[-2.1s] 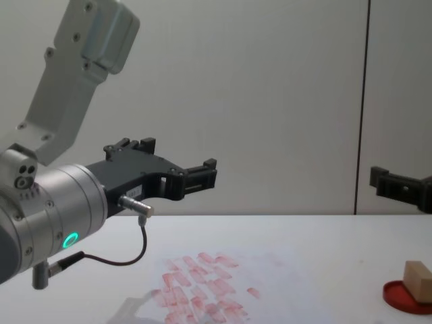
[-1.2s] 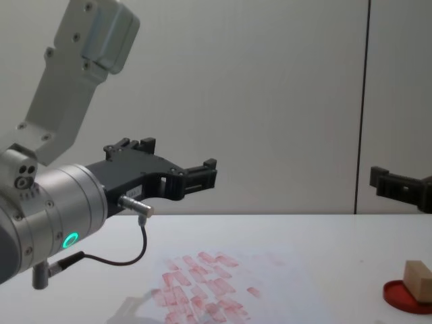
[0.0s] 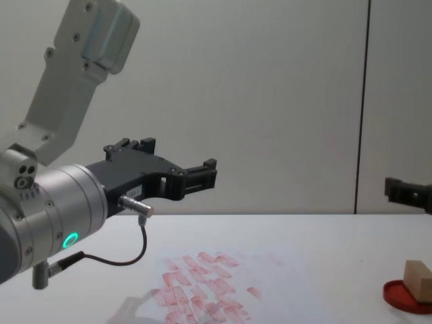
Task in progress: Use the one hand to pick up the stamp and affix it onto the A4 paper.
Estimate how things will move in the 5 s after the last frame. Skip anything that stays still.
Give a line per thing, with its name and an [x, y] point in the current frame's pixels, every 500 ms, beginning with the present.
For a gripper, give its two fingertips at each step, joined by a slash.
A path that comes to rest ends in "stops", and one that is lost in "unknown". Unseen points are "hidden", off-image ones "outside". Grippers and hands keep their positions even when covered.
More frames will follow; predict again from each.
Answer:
wooden stamp block: [420, 281] [420, 281] [420, 281] [420, 281] [422, 283] [424, 288] [423, 282] [415, 230] [375, 224] [330, 234] [298, 249]
right gripper: [389, 187]/[431, 182] [386, 219]/[431, 216] [386, 246]/[431, 244] [392, 265]/[431, 263] [408, 275]/[427, 274] [411, 279]/[428, 278] [410, 274]/[428, 272] [402, 220]/[419, 219] [362, 214]/[379, 213] [317, 224]/[333, 222] [286, 239]/[301, 237]

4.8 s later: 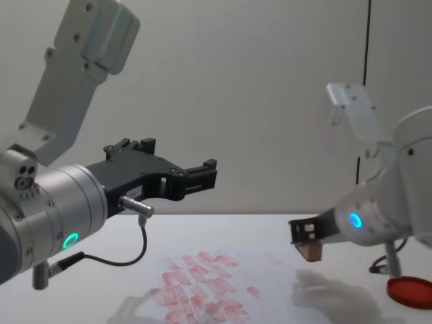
wooden stamp block: [307, 241] [285, 261] [277, 265] [274, 268] [274, 266] [272, 228] [287, 171] [339, 180] [389, 215] [414, 257] [421, 275]
white paper with red marks: [234, 290] [234, 290] [230, 292] [227, 293] [226, 290] [227, 285] [227, 286] stops
right gripper: [295, 232]/[311, 229] [271, 250]/[287, 248] [264, 255]/[280, 252] [260, 259]/[276, 255] [260, 258]/[276, 255] [259, 222]/[276, 219] [275, 162]/[291, 161] [326, 171]/[342, 170] [375, 206]/[392, 205] [395, 238]/[423, 236] [389, 238]/[431, 237]

